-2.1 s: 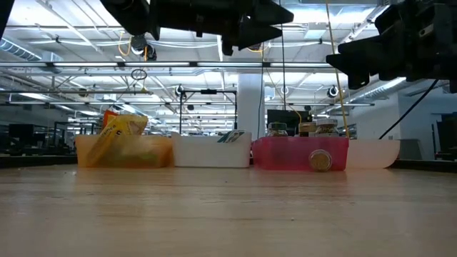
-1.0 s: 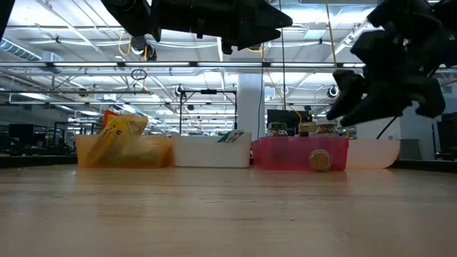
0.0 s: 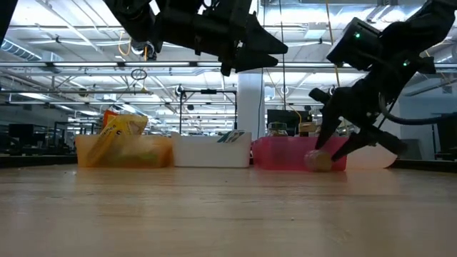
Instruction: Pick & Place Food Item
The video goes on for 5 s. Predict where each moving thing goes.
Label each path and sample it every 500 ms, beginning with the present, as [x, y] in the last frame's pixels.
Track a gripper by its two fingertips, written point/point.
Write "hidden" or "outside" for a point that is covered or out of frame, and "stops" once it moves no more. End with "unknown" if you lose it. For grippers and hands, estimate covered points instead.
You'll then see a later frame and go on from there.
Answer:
small glass jar with cork lid: [318, 161] [312, 161] [306, 161] [300, 161] [301, 161] [299, 162] [294, 162] [288, 162] [283, 162] [275, 162] [270, 161]
robot's left gripper: [279, 61]/[287, 48] [277, 66]/[286, 54] [277, 68]/[285, 56] [276, 68]/[285, 57] [275, 70]/[284, 59] [275, 70]/[284, 59] [268, 90]/[276, 80] [245, 134]/[255, 130] [254, 152]/[265, 147] [259, 151]/[270, 141] [257, 148]/[272, 139]
robot's right gripper: [334, 165]/[322, 154] [338, 170]/[323, 158] [329, 160]/[316, 147] [327, 166]/[314, 156] [317, 159]/[306, 149] [321, 176]/[310, 167] [316, 174]/[304, 166] [307, 164]/[295, 155] [307, 164]/[296, 156] [303, 159]/[294, 151] [292, 169]/[284, 160]

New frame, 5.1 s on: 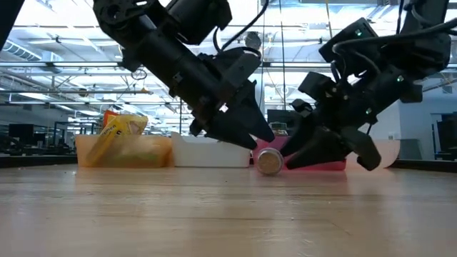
small glass jar with cork lid: [269, 161] [264, 162] [263, 162] [261, 161] [255, 161] [259, 161] [267, 161] [275, 162] [283, 162] [299, 162] [316, 163]
robot's left gripper: [257, 146]/[272, 138] [252, 151]/[269, 147] [247, 170]/[263, 168] [245, 141]/[261, 137] [232, 148]/[247, 149] [229, 148]/[244, 149] [239, 159]/[254, 160] [248, 161]/[263, 161] [255, 160]/[268, 160] [259, 158]/[272, 157] [260, 158]/[273, 156]
robot's right gripper: [288, 171]/[281, 161] [277, 164]/[273, 155] [278, 163]/[274, 154] [277, 163]/[273, 154] [277, 164]/[272, 153] [278, 164]/[272, 152] [281, 167]/[274, 153] [288, 173]/[279, 158] [299, 169]/[288, 155] [309, 163]/[291, 149] [337, 175]/[308, 161]

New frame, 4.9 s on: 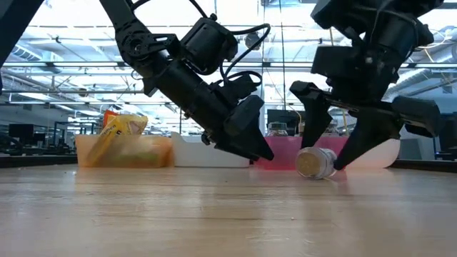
small glass jar with cork lid: [316, 163] [313, 163] [318, 163] [313, 161] [291, 118] [302, 109] [313, 99] [308, 91] [307, 76] [306, 71] [304, 64]
robot's left gripper: [260, 158]/[273, 157] [260, 157]/[273, 156] [262, 157]/[275, 155] [261, 157]/[274, 155] [242, 121]/[252, 116] [238, 98]/[249, 91] [271, 91]/[280, 79] [289, 84]/[300, 72] [292, 82]/[302, 69] [295, 74]/[306, 60] [299, 64]/[310, 48]
robot's right gripper: [333, 172]/[304, 157] [331, 176]/[305, 162] [330, 182]/[305, 171] [323, 179]/[303, 170] [298, 137]/[284, 129] [295, 81]/[287, 84] [321, 95]/[309, 102] [306, 102]/[296, 108] [303, 81]/[293, 90] [305, 72]/[294, 82] [306, 62]/[294, 73]

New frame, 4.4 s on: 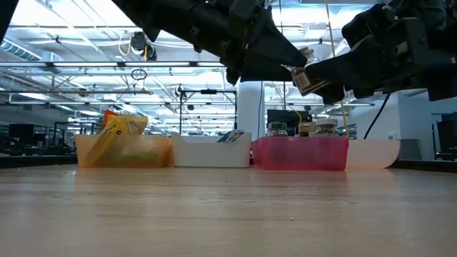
small glass jar with cork lid: [307, 72] [304, 66] [301, 59] [301, 53] [300, 47] [300, 41] [300, 39] [301, 44] [301, 61] [300, 66] [298, 68]
robot's left gripper: [294, 76]/[305, 62] [298, 65]/[310, 50] [310, 44]/[322, 24] [290, 31]/[302, 16] [265, 48]/[270, 43] [280, 57]/[284, 52] [283, 56]/[287, 50] [284, 43]/[287, 36] [291, 24]/[294, 17] [280, 52]/[284, 46] [281, 67]/[284, 61]
robot's right gripper: [303, 75]/[293, 84] [306, 62]/[294, 73] [298, 64]/[287, 75] [296, 67]/[285, 77] [295, 54]/[284, 65] [294, 46]/[283, 57] [294, 50]/[283, 61] [292, 63]/[282, 72] [292, 69]/[282, 78] [293, 74]/[283, 83] [291, 76]/[283, 84]

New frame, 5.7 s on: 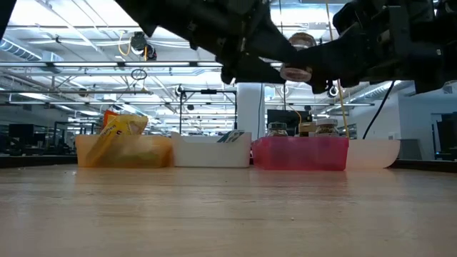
small glass jar with cork lid: [298, 58] [299, 51] [300, 44] [300, 39] [300, 39] [300, 39] [300, 39] [300, 42] [299, 45] [302, 55] [306, 61]
robot's left gripper: [285, 79]/[299, 59] [300, 77]/[315, 60] [302, 70]/[316, 55] [304, 64]/[316, 52] [304, 64]/[316, 52] [304, 64]/[316, 52] [304, 65]/[316, 53] [304, 65]/[315, 53] [302, 67]/[314, 56] stops
robot's right gripper: [290, 64]/[282, 73] [291, 56]/[282, 67] [292, 44]/[282, 57] [293, 42]/[283, 55] [293, 43]/[282, 57] [294, 42]/[282, 58] [295, 38]/[281, 58] [293, 39]/[280, 58] [286, 48]/[278, 64] [282, 54]/[277, 69] [282, 54]/[277, 69]

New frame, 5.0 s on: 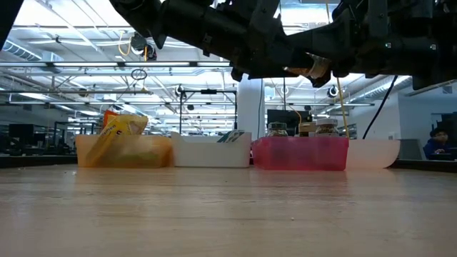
small glass jar with cork lid: [306, 61] [306, 61] [306, 59] [310, 47] [311, 36] [312, 34] [310, 36] [310, 36] [312, 34] [318, 26] [320, 24]
robot's left gripper: [301, 67]/[312, 58] [302, 67]/[312, 58] [302, 67]/[312, 58] [304, 58]/[315, 48] [306, 48]/[318, 36] [308, 45]/[318, 33] [306, 48]/[316, 36] [307, 48]/[317, 35] [308, 48]/[317, 34] [312, 40]/[319, 24] [310, 42]/[318, 28]
robot's right gripper: [282, 54]/[277, 69] [283, 53]/[277, 67] [283, 49]/[277, 64] [286, 35]/[278, 52] [290, 16]/[281, 36] [304, 7]/[293, 24] outside/[328, 10] [341, 20]/[327, 10] [319, 38]/[314, 18] [303, 65]/[300, 44] [302, 55]/[301, 39]

